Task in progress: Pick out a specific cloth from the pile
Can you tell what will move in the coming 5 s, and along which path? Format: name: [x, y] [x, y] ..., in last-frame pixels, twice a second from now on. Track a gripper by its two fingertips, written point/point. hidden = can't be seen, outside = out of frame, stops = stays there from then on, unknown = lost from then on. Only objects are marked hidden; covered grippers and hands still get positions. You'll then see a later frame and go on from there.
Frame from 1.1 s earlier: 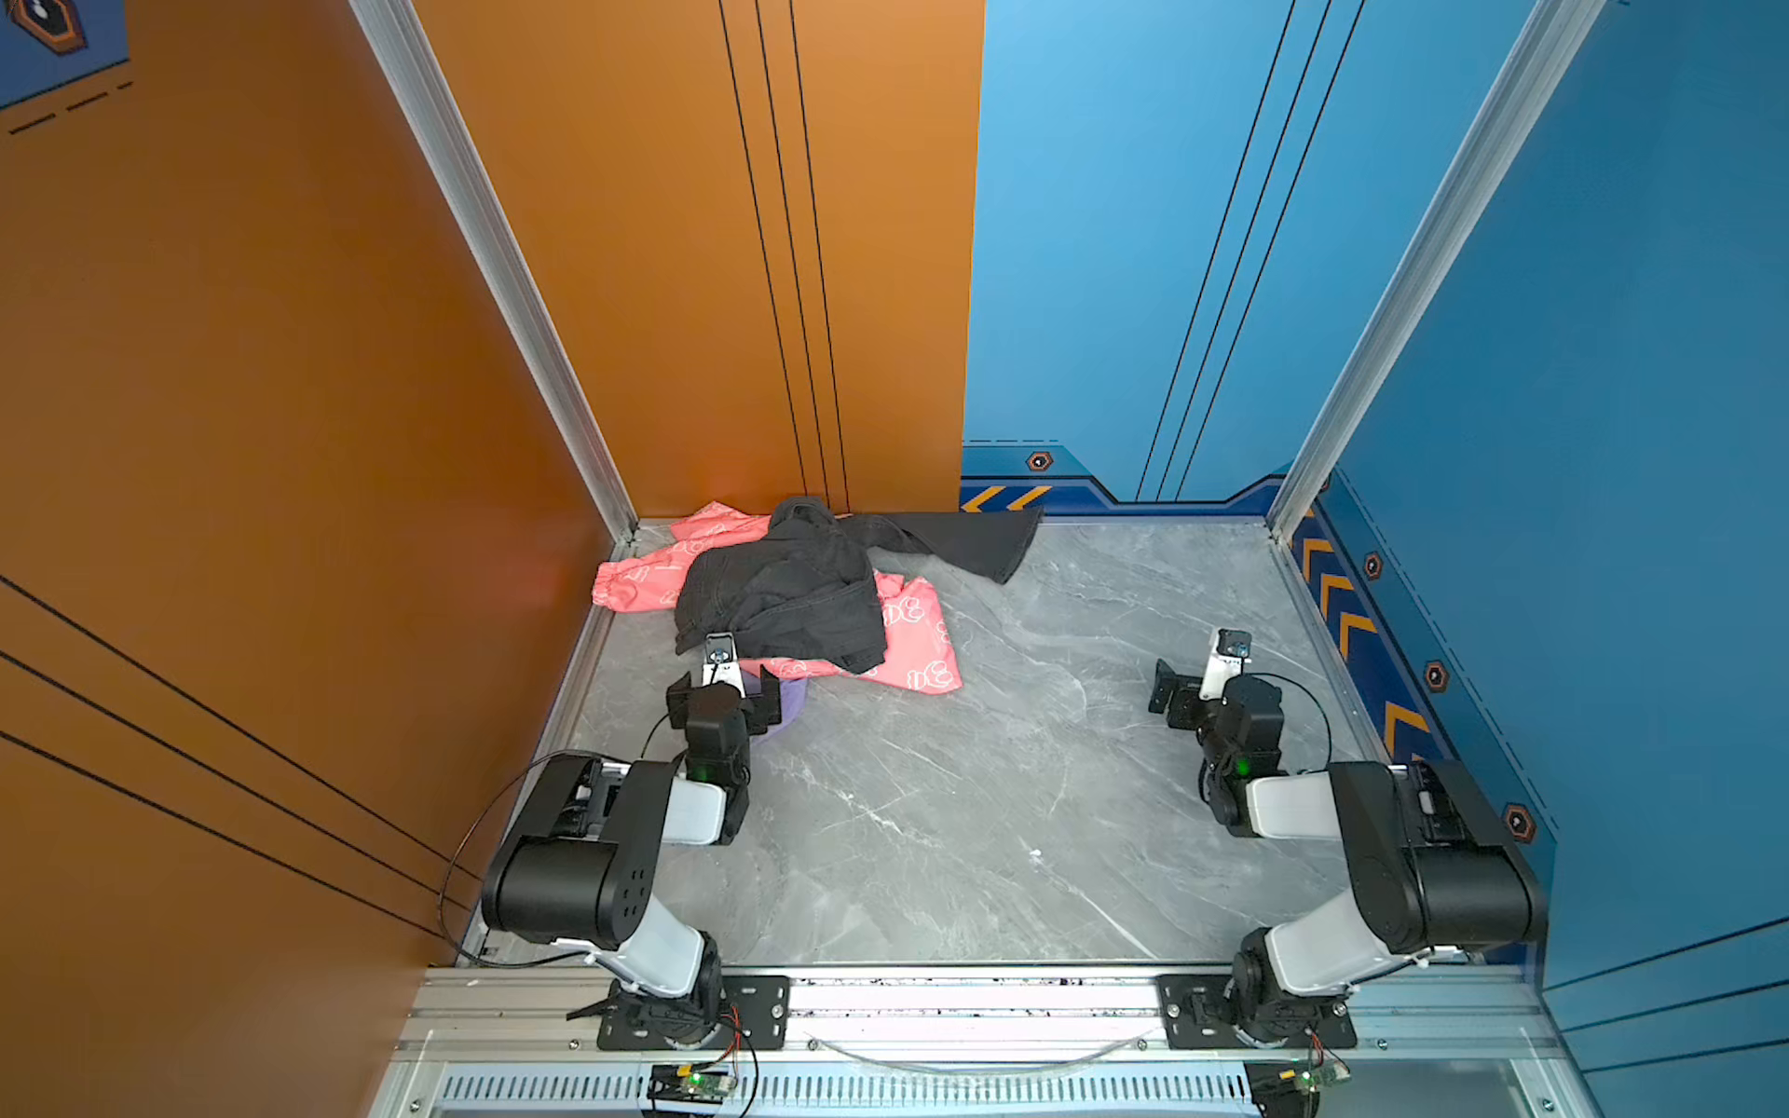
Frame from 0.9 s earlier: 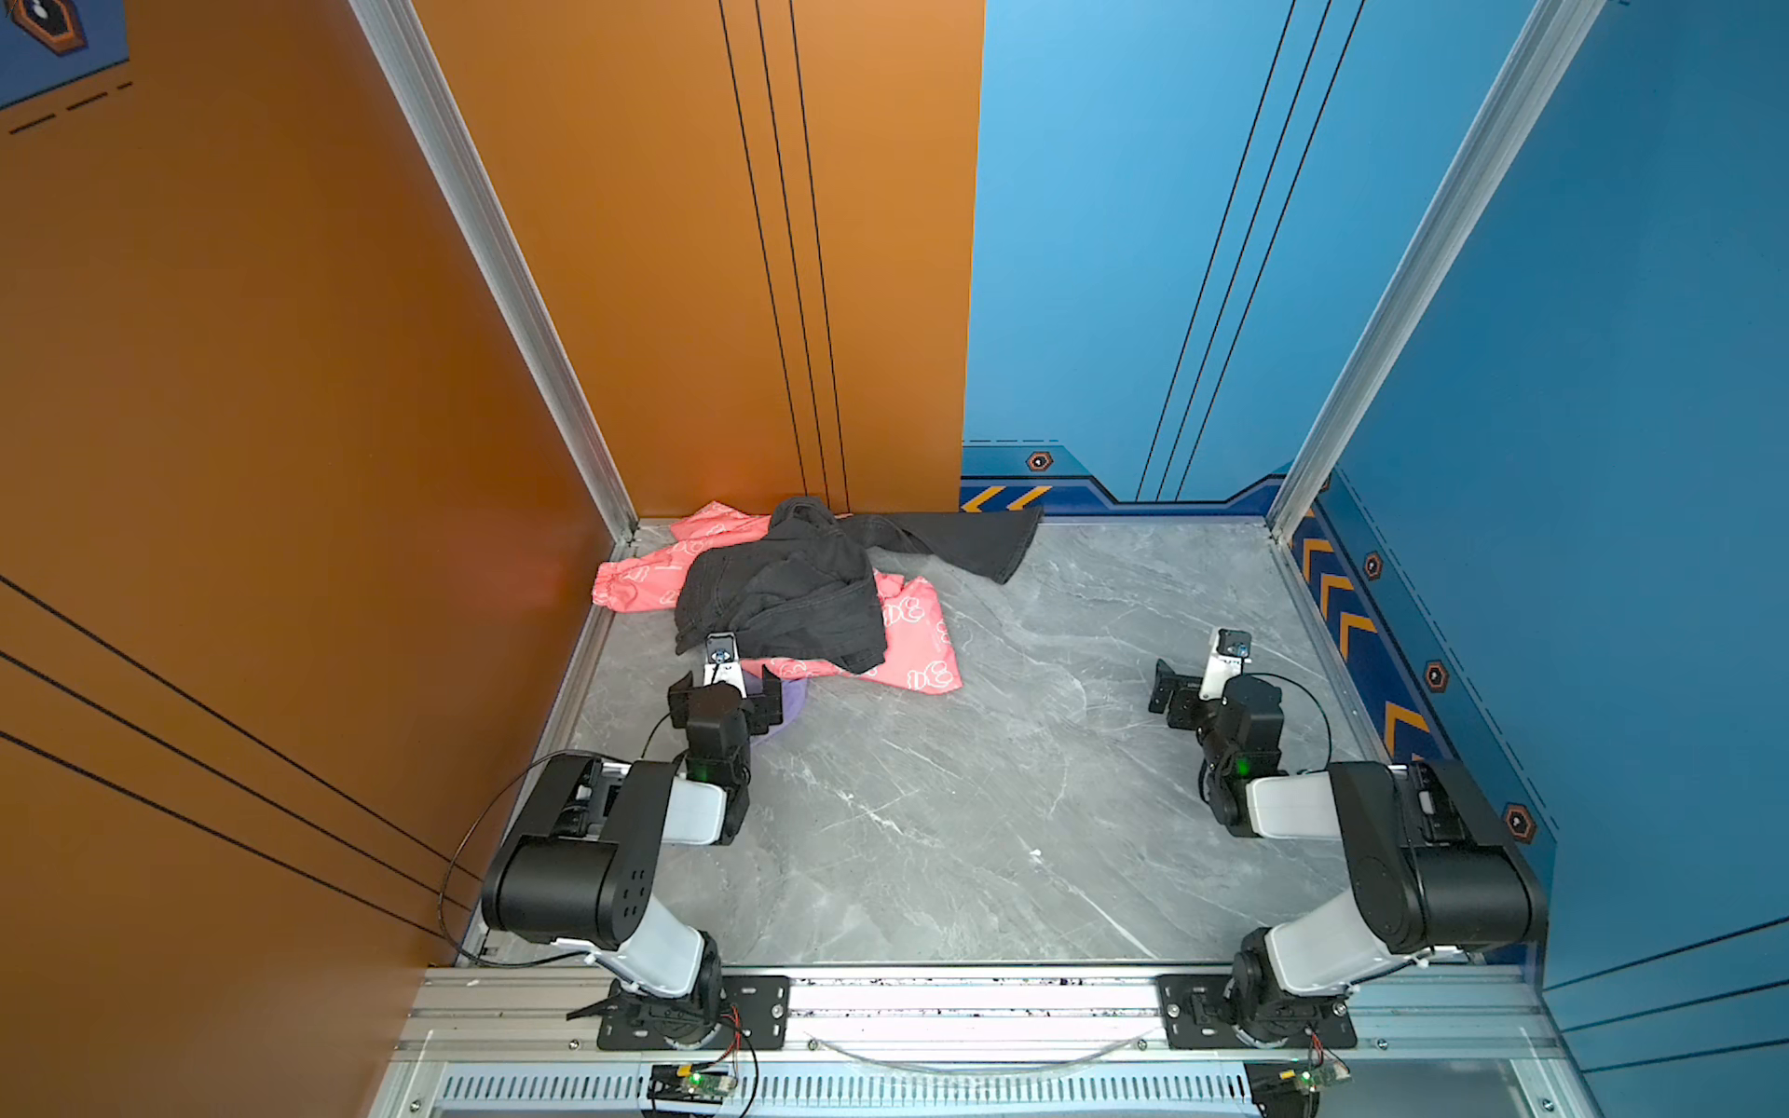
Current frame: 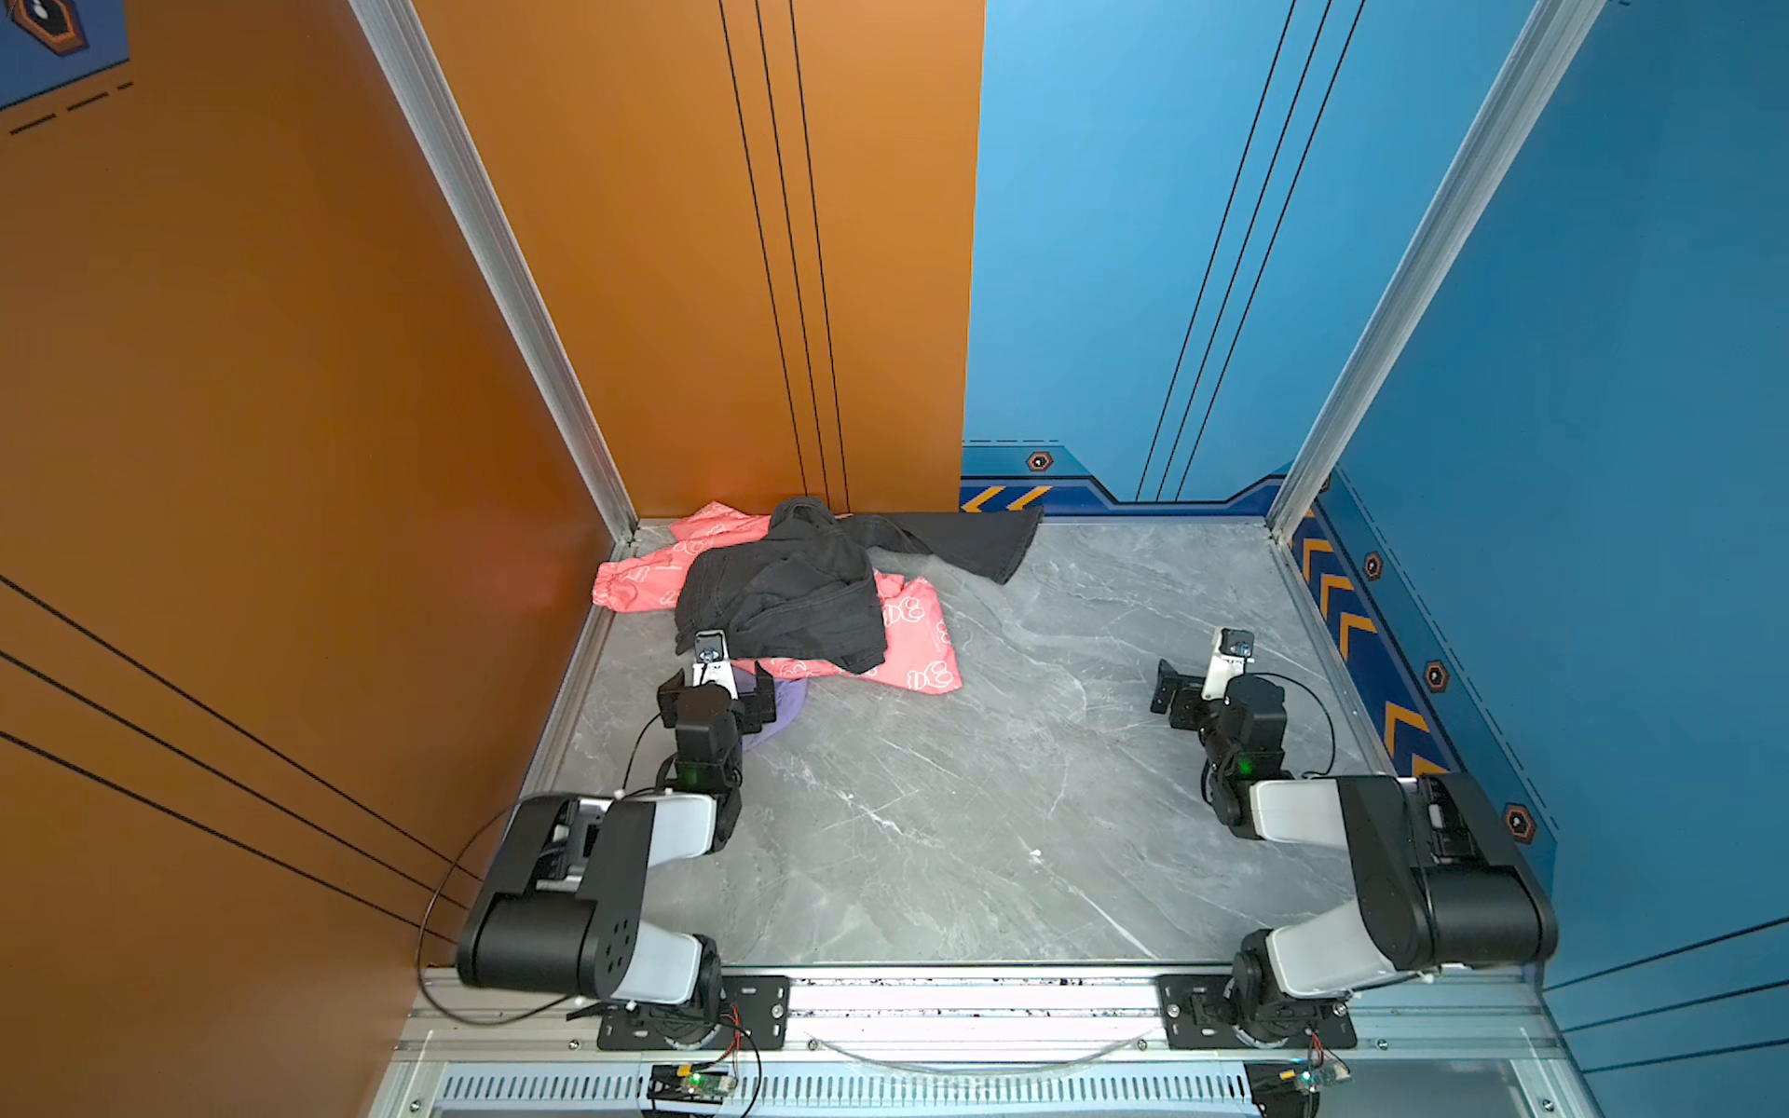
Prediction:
purple cloth: [766, 690] [766, 690] [766, 690] [766, 690] [766, 690] [763, 679] [763, 651] [786, 619] [828, 616] [879, 669] [921, 636]
left gripper: [674, 674]/[763, 671] [657, 668]/[744, 660] [695, 724]/[756, 724] [708, 725]/[761, 726] [728, 715]/[764, 717] [732, 681]/[748, 681] [715, 588]/[727, 586] [725, 435]/[737, 436] [792, 380]/[803, 386] [907, 484]/[916, 492] [871, 512]/[888, 557]
right gripper: [1163, 662]/[1235, 668] [1157, 626]/[1230, 637] [1084, 665]/[1137, 684] [1058, 685]/[1089, 739] [1050, 689]/[1083, 744] [1045, 689]/[1078, 742] [1039, 671]/[1071, 725] [1007, 653]/[1042, 708] [957, 638]/[989, 689] [909, 605]/[933, 651] [977, 531]/[990, 544]

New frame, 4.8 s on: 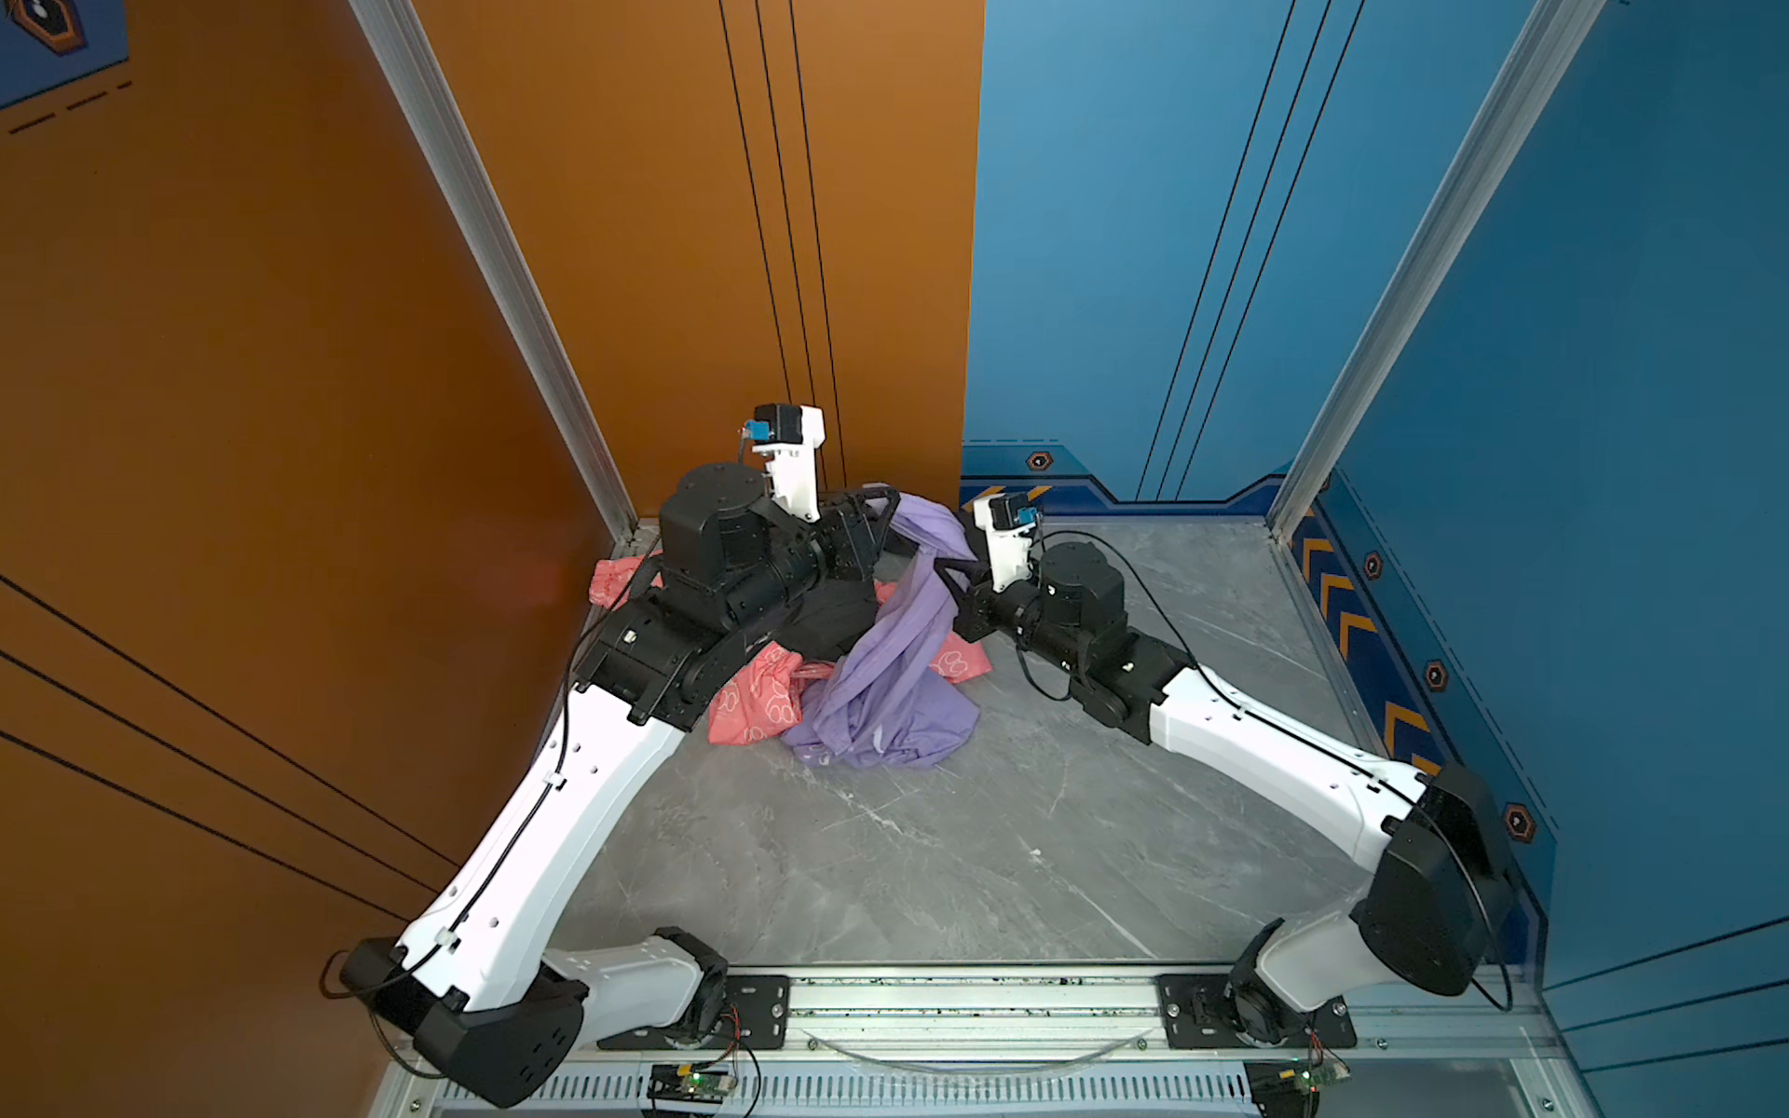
purple cloth: [892, 665] [978, 579] [1163, 548] [1177, 576] [1146, 632] stops
left gripper: [889, 492]/[903, 539] [836, 553]/[858, 593] [788, 629]/[825, 640] [745, 651]/[794, 651] [708, 652]/[776, 650] [660, 675]/[752, 661] [664, 685]/[756, 674] [674, 683]/[765, 676] stops
right gripper: [936, 565]/[950, 579] [1059, 464]/[1068, 475] [1216, 400]/[1222, 411] [1204, 469]/[1209, 482] [1219, 616]/[1218, 641] [1233, 653]/[1231, 693] [1201, 631]/[1242, 653] [1196, 628]/[1251, 646] [1190, 624]/[1252, 640] [1179, 634]/[1245, 647] [1171, 660]/[1241, 671]

